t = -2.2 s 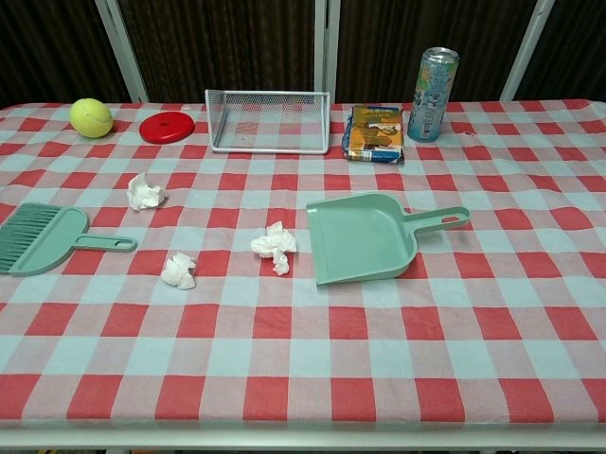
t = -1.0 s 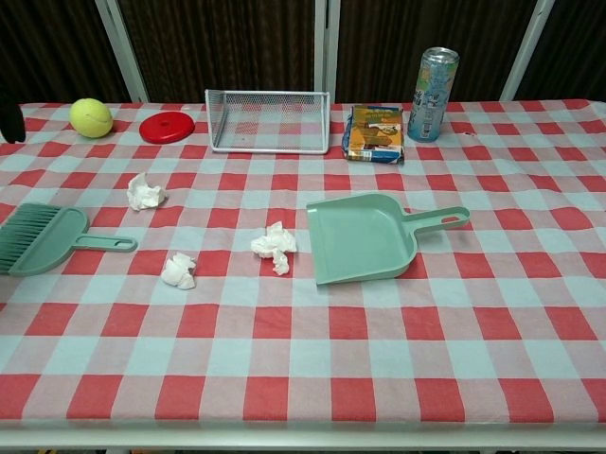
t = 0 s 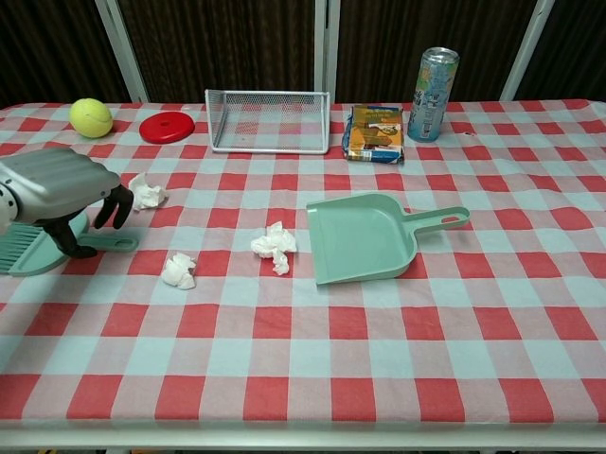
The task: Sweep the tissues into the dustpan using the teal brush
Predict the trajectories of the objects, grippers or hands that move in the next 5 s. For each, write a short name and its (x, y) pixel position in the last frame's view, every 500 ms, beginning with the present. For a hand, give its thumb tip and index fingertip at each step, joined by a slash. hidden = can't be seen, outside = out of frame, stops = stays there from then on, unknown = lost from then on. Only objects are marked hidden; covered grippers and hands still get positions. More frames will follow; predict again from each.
teal brush: (51, 240) (51, 240) (50, 238) (45, 225) (43, 198) (43, 197) (44, 201) (45, 203) (45, 189) (57, 171) (118, 180)
teal dustpan: (371, 236) (371, 236) (371, 236) (371, 236) (371, 236) (371, 236) (371, 236) (371, 236) (372, 225) (373, 213) (362, 229)
left robot hand: (97, 253)/(116, 227) (97, 252)/(113, 231) (98, 250)/(110, 233) (94, 229)/(103, 212) (85, 187)/(84, 166) (84, 185)/(83, 164) (87, 189)/(86, 167) (88, 191)/(88, 169) (86, 175)/(86, 156) (95, 154)/(93, 139) (151, 159)/(149, 147)
right robot hand: outside outside outside outside (583, 194)/(568, 145) (485, 213)/(473, 177) (440, 230)/(426, 203) (432, 232)/(417, 211) (434, 218)/(420, 199) (436, 205)/(422, 186) (424, 216)/(410, 197)

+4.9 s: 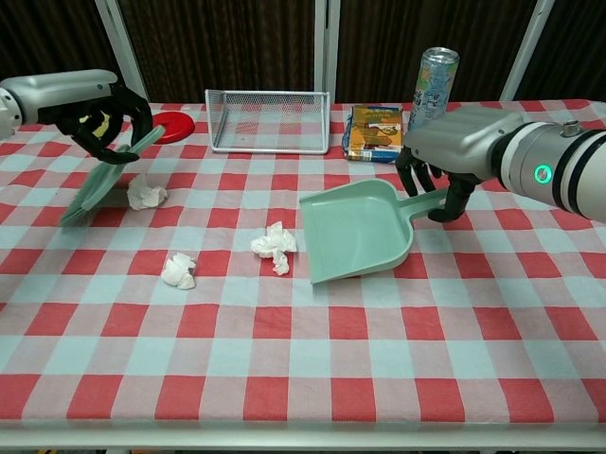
teal brush: (105, 178) (171, 191) (184, 195) (164, 187) (188, 214) (239, 201) (222, 174) (216, 168) (245, 189) (270, 183) (228, 174)
teal dustpan: (365, 228) (348, 235) (333, 233) (324, 236) (328, 234) (320, 234) (333, 232) (333, 233) (325, 239) (316, 244) (312, 244)
crumpled white tissue: (146, 193) (171, 198) (206, 211) (219, 213) (222, 212) (236, 205) (240, 204) (242, 206) (258, 217) (275, 221) (280, 220)
crumpled white tissue: (179, 271) (179, 271) (186, 274) (198, 278) (205, 277) (238, 271) (257, 271) stops
crumpled white tissue: (275, 247) (275, 247) (261, 246) (247, 248) (248, 248) (255, 247) (268, 246) (267, 246) (274, 251) (298, 257) (307, 260)
left robot hand: (138, 157)/(135, 145) (204, 167)/(204, 156) (211, 163)/(210, 152) (186, 149)/(184, 137) (211, 173)/(203, 163) (260, 158)/(250, 151) (239, 129)/(231, 121) (233, 124)/(226, 114) (259, 142)/(255, 129) (278, 130)/(272, 118) (235, 126)/(228, 116)
right robot hand: (428, 215)/(414, 196) (408, 219)/(395, 201) (392, 218)/(378, 200) (383, 219)/(368, 201) (387, 217)/(373, 200) (380, 215)/(365, 198) (392, 216)/(378, 198) (393, 218)/(379, 200) (386, 223)/(371, 205) (376, 227)/(362, 209) (372, 228)/(358, 209)

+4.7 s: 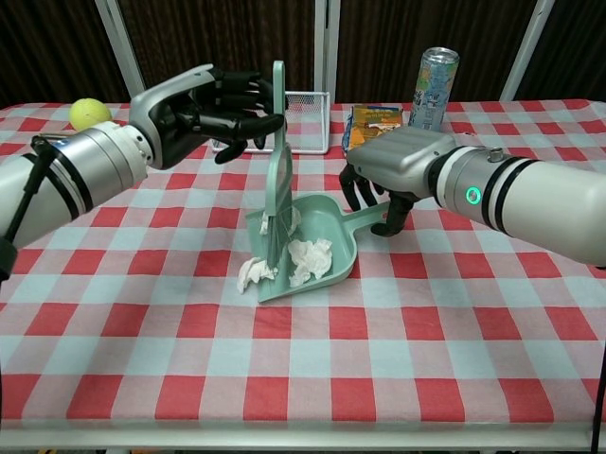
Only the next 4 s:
teal brush: (278, 175) (195, 173) (229, 220) (287, 205) (289, 184) (202, 169) (135, 195) (143, 218) (149, 222)
teal dustpan: (312, 245) (312, 243) (310, 243) (294, 251) (300, 243) (308, 236) stops
crumpled white tissue: (280, 220) (279, 220) (276, 220) (301, 229) (309, 223) (315, 217) stops
crumpled white tissue: (256, 272) (256, 271) (255, 270) (291, 274) (290, 272) (295, 264) (288, 262) stops
crumpled white tissue: (310, 260) (306, 259) (302, 259) (313, 258) (319, 253) stops
left robot hand: (283, 119)/(276, 109) (203, 131)/(197, 120) (243, 181)/(236, 169) (302, 166)/(293, 157) (305, 143)/(295, 135) (220, 134)/(213, 123) (172, 171)/(165, 158) (134, 164)/(151, 122) outside
right robot hand: (371, 229)/(357, 210) (372, 227)/(358, 208) (369, 228)/(355, 208) (354, 237)/(341, 218) (360, 234)/(348, 214) (365, 229)/(355, 209) (382, 223)/(368, 179) (488, 172)/(471, 119) outside

